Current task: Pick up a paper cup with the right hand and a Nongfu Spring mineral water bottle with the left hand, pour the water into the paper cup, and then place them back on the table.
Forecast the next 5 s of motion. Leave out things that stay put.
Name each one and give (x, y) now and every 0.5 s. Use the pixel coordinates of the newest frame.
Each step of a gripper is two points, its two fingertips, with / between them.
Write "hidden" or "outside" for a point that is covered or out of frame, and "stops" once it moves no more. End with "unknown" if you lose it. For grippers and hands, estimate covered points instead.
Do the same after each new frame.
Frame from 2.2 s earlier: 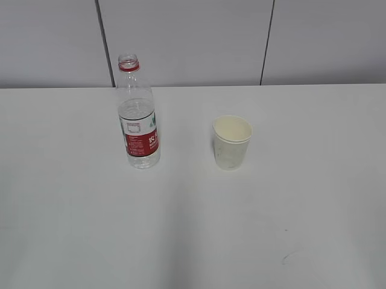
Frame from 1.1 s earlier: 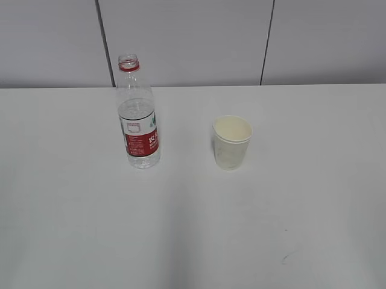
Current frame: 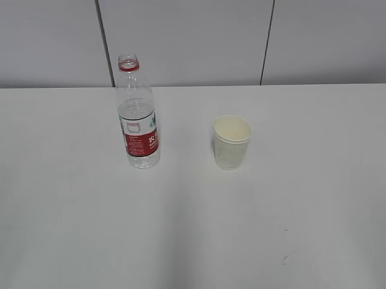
robot's left gripper: outside outside outside outside outside outside outside outside outside outside/(12, 119) (13, 125)/(40, 134)
robot's right gripper: outside outside outside outside outside outside outside (373, 146)/outside (321, 147)/(355, 130) (305, 149)/(334, 134) (292, 151)/(319, 136)

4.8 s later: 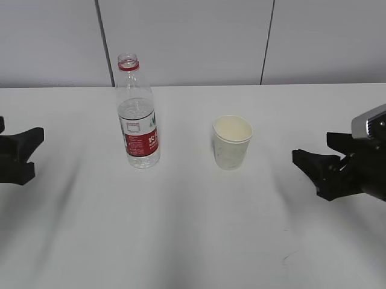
robot's left gripper: (4, 123)/(32, 131) (33, 129)/(57, 137) (50, 134)/(72, 143) (51, 136)/(74, 145) (52, 136)/(74, 145) (51, 136)/(73, 144) (62, 129)/(83, 138) (92, 130)/(114, 141) (112, 125)/(134, 137) (131, 127)/(152, 138) (136, 127)/(156, 137)
robot's right gripper: (298, 155)/(326, 140) (286, 151)/(313, 135) (267, 153)/(290, 138) (236, 163)/(258, 146) (218, 160)/(240, 145) (214, 154)/(235, 140) (214, 148)/(230, 137) stops

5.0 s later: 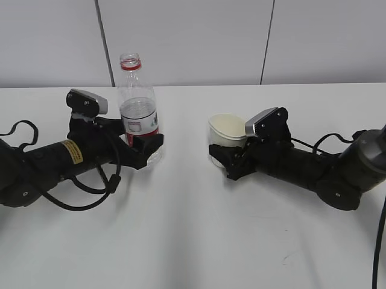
clear water bottle with red label: (139, 115) (138, 114) (137, 105) (133, 87) (128, 83) (124, 86) (123, 89) (124, 85) (128, 82) stops
white paper cup: (227, 141) (217, 143) (210, 145) (208, 147) (206, 145) (201, 152) (192, 157) (187, 162) (181, 165) stops
robot's left gripper: (136, 127)/(157, 138) (139, 125)/(153, 132) (135, 117)/(149, 127) (125, 89)/(139, 105) (118, 82)/(130, 100) (117, 82)/(127, 102) (118, 77)/(125, 98) (119, 69)/(124, 90) (120, 62)/(124, 83) (121, 58)/(124, 79) (121, 58)/(124, 79)
robot's right gripper: (214, 148)/(230, 137) (204, 151)/(218, 136) (196, 156)/(207, 138) (194, 158)/(205, 140) (193, 156)/(203, 138) (189, 166)/(198, 148) (182, 172)/(190, 153) (177, 178)/(183, 157) (171, 181)/(178, 160) (173, 180)/(181, 159) (174, 182)/(181, 161)

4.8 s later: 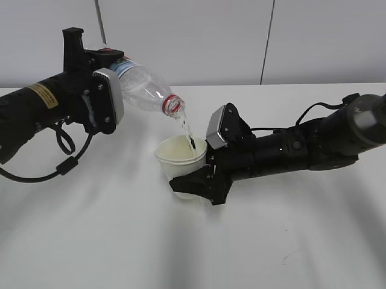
clear water bottle with red label: (127, 80) (127, 80) (126, 81) (127, 83) (128, 83) (128, 83) (128, 83) (128, 82) (125, 79) (120, 71) (122, 72)
white paper cup: (183, 167) (182, 164) (182, 165) (182, 166) (182, 166) (182, 166) (182, 166) (182, 166) (181, 155) (181, 142) (189, 119)
robot's left gripper: (121, 58)/(124, 79) (119, 57)/(123, 79) (118, 60)/(121, 82) (118, 62)/(120, 83) (118, 61)/(120, 82) (118, 61)/(120, 82) (118, 61)/(120, 82) (118, 60)/(120, 81) (118, 60)/(121, 81) (111, 61)/(123, 80) (114, 76)/(130, 87)
robot's right gripper: (174, 182)/(181, 161) (174, 180)/(181, 159) (175, 181)/(181, 159) (175, 181)/(181, 159) (175, 181)/(181, 159) (175, 181)/(181, 160) (175, 181)/(181, 160) (175, 182)/(181, 160) (174, 171)/(181, 149) (170, 158)/(179, 136) (174, 129)/(188, 112)

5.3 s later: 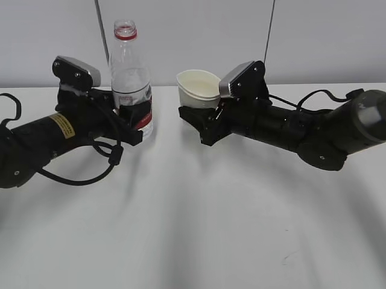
clear water bottle with red label: (131, 86) (141, 102) (148, 114) (150, 121) stops
white paper cup: (198, 99) (218, 95) (227, 110) (228, 118) (228, 122) stops
robot's left gripper: (131, 96)/(145, 104) (142, 111)/(156, 119) (149, 119)/(162, 128) (152, 131)/(164, 140) (154, 132)/(165, 141) (153, 132)/(167, 143) (149, 132)/(164, 145) (134, 144)/(153, 159) (88, 138)/(112, 149) (49, 131)/(78, 137) (43, 135)/(72, 138)
robot's right gripper: (184, 110)/(200, 95) (204, 100)/(223, 90) (214, 117)/(234, 108) (215, 121)/(234, 111) (215, 130)/(233, 120) (213, 131)/(235, 120) (220, 146)/(244, 136) (234, 152)/(260, 143) (263, 150)/(291, 147) (302, 128)/(332, 130) (302, 128)/(332, 131)

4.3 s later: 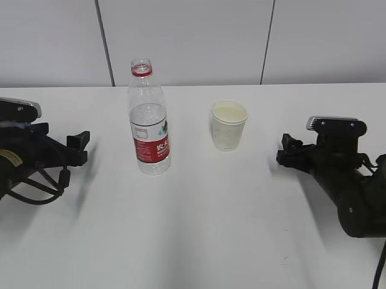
robot's left gripper: (57, 130)/(85, 136) (44, 133)/(73, 137) (40, 136)/(70, 139) (30, 126)/(61, 128) (8, 128)/(40, 128) outside/(24, 132) outside/(11, 128) outside outside outside outside
robot's right gripper: (287, 141)/(317, 141) (309, 123)/(339, 126) (288, 127)/(316, 128) (300, 128)/(330, 124) (310, 144)/(341, 140) (314, 127)/(346, 123) (323, 137)/(357, 133) (357, 195)/outside (383, 234)/outside outside outside

